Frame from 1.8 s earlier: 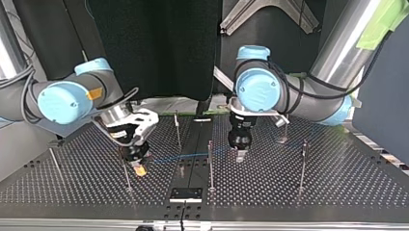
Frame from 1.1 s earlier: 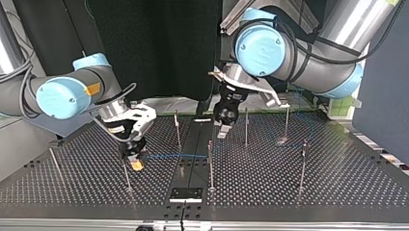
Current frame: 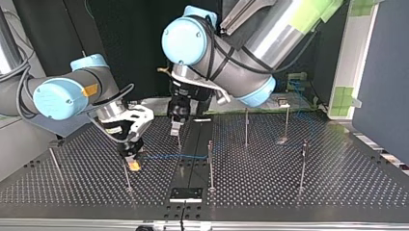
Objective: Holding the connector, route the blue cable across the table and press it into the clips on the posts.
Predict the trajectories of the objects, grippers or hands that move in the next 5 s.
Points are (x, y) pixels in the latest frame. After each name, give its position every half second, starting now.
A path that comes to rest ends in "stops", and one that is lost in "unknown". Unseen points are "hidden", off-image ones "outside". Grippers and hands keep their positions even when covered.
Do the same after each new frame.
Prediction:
blue cable with connector: (238, 132) (238, 132) (238, 132) (238, 132) (238, 132) (238, 132) (239, 131) (239, 131) (240, 129) (241, 125) (243, 122)
robot's left gripper: (175, 129) (179, 142) (184, 146) (181, 164) (183, 165) (185, 161) (189, 157) (187, 155) (188, 153) (186, 144) (190, 137)
robot's right gripper: (139, 160) (139, 160) (140, 160) (140, 160) (140, 160) (140, 160) (142, 158) (142, 158) (143, 156) (146, 148) (151, 138)

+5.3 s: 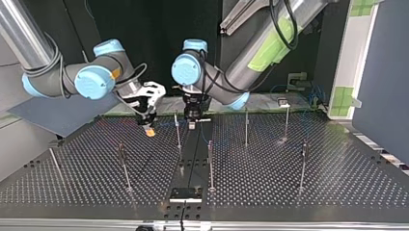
blue cable with connector: (243, 119) (243, 117) (243, 116) (242, 117) (242, 119) (240, 121) (237, 123) (235, 124) (232, 124) stops
robot's left gripper: (193, 128) (197, 115) (198, 106) (196, 105) (194, 119) (196, 128) (198, 127) (196, 123) (182, 114) (162, 105) (161, 103)
robot's right gripper: (154, 128) (154, 116) (156, 108) (153, 107) (150, 111) (145, 114) (138, 121) (134, 123) (127, 123) (123, 124) (120, 123)

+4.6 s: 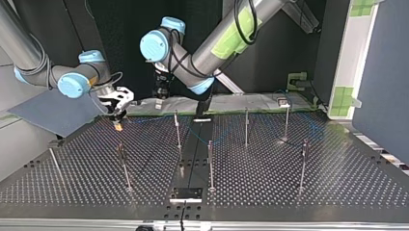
blue cable with connector: (230, 124) (229, 124) (229, 124) (229, 124) (229, 124) (229, 124) (229, 124) (228, 125) (227, 125) (223, 127) (219, 128)
robot's left gripper: (160, 104) (162, 102) (160, 104) (152, 113) (157, 118) (159, 122) (162, 120) (159, 118) (154, 120) (148, 126) (142, 131)
robot's right gripper: (123, 123) (120, 123) (121, 123) (121, 123) (121, 124) (121, 124) (121, 124) (121, 124) (118, 128) (106, 136) (95, 139)

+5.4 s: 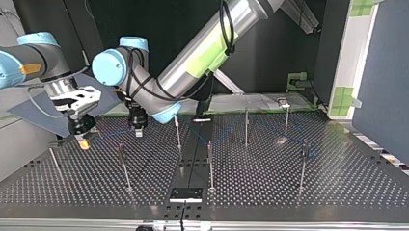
robot's left gripper: (139, 136) (140, 140) (140, 148) (143, 158) (145, 160) (150, 155) (142, 148) (132, 134) (140, 140) (151, 146) (165, 128)
robot's right gripper: (91, 140) (90, 142) (94, 142) (92, 148) stops

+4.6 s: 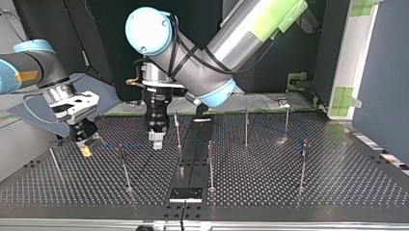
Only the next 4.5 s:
robot's left gripper: (155, 144) (166, 126) (173, 116) (180, 108) (187, 99) (194, 89) (202, 79) (210, 69) (218, 60) (218, 59)

